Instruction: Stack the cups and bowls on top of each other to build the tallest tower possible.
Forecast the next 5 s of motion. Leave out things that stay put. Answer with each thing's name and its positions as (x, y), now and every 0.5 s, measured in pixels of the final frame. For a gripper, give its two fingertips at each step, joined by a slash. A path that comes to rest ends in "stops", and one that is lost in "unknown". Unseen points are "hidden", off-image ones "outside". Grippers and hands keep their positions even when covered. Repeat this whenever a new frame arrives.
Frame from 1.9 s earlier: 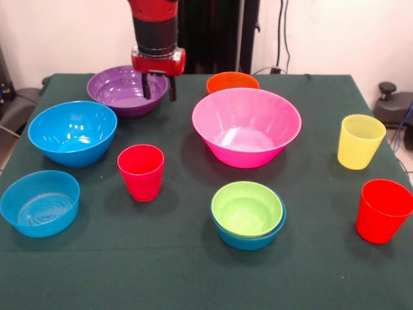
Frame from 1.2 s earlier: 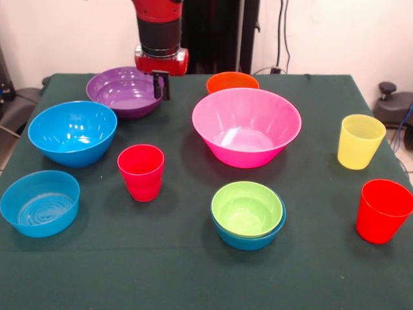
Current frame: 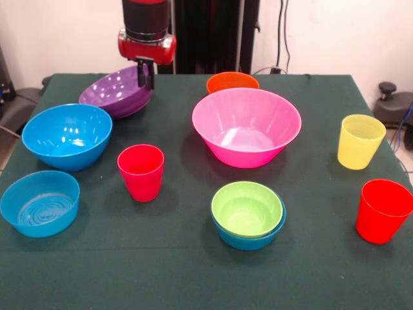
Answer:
purple bowl: (116, 92) (117, 95) (119, 89) (131, 71) (147, 71) (167, 81) (191, 102) (215, 123) (228, 138) (239, 154) (237, 166)
large glossy blue bowl: (67, 137) (57, 148) stops
small blue bowl: (40, 203) (36, 211) stops
gripper: (148, 89)/(148, 89) (146, 80)/(146, 80) (153, 67)/(153, 67) (166, 46)/(166, 46) (183, 42)/(183, 42) (209, 53)/(209, 53) (234, 73)/(234, 73) (261, 96)/(261, 96) (273, 114)/(273, 114) (291, 135)/(291, 135) (294, 155)/(294, 155)

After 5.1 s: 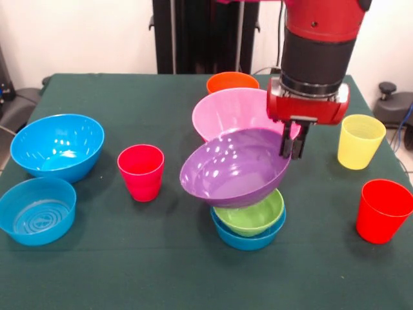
purple bowl: (236, 168) (224, 176) (225, 178) (240, 180) (265, 184) (265, 189) (261, 190) (271, 192) (289, 206) stops
light green bowl: (248, 208) (252, 209) (253, 210) (254, 211) (280, 222) (274, 219) (269, 217) (276, 221) stops
small blue bowl: (248, 220) (248, 220) (248, 220) (250, 220) (276, 231) (276, 230) (272, 229) (276, 232) stops
gripper: (291, 158)/(291, 158) (280, 175)/(280, 175) (279, 182)/(279, 182) (294, 179)/(294, 179) (320, 175)/(320, 175) (323, 186)/(323, 186) (314, 189)/(314, 189) (325, 180)/(325, 180) (363, 187)/(332, 175) (373, 194)/(342, 182) (359, 176)/(328, 164)

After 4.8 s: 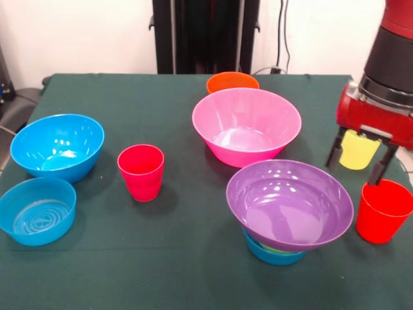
gripper: (371, 188)/(339, 176) (325, 151)/(296, 139) (295, 134)/(267, 122) (297, 140)/(269, 130) (298, 126)/(270, 117) (279, 122)/(255, 113) (281, 124)/(257, 115) (293, 124)/(268, 117) (302, 134)/(277, 127) (304, 145)/(280, 138) (301, 140)/(278, 133)

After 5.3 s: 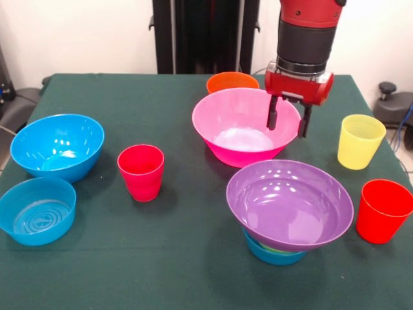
large pink bowl: (247, 127) (247, 127) (245, 127) (243, 127) (240, 124) (234, 122) (228, 116) (230, 109) (237, 107) (252, 112) (268, 118)
gripper: (298, 137)/(275, 130) (293, 146)/(272, 140) (291, 154)/(270, 149) (292, 152)/(277, 148) (286, 150)/(275, 147) (281, 146)/(274, 144) (268, 126)/(268, 126) (273, 114)/(273, 114) (282, 114)/(282, 114) (298, 123)/(298, 123) (323, 127)/(323, 127)

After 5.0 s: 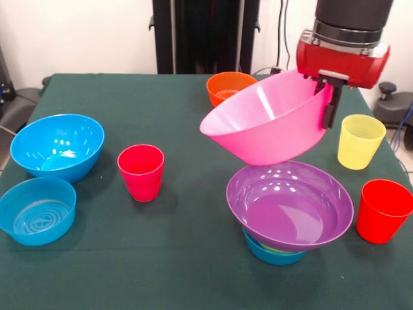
large pink bowl: (268, 118) (282, 131) (276, 148) (266, 161) (278, 175) (297, 191) (294, 191) stops
gripper: (321, 127)/(321, 127) (339, 139)/(339, 139) (337, 160)/(337, 160) (317, 180)/(317, 180) (334, 194)/(334, 194) (399, 215)/(365, 197) outside/(391, 205) outside/(379, 192) (377, 170)/(342, 154) (333, 133)/(302, 120) (258, 120)/(234, 109)

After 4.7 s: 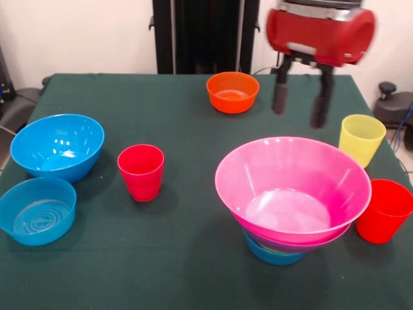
gripper: (313, 127)/(285, 115) (235, 117)/(213, 106) (220, 110)/(198, 100) (209, 116)/(187, 107) (205, 146)/(183, 138) (224, 166)/(201, 159) (232, 173)/(209, 168) (232, 153)/(207, 148) (222, 110)/(195, 106) (206, 115)/(180, 110) (186, 122)/(162, 116)

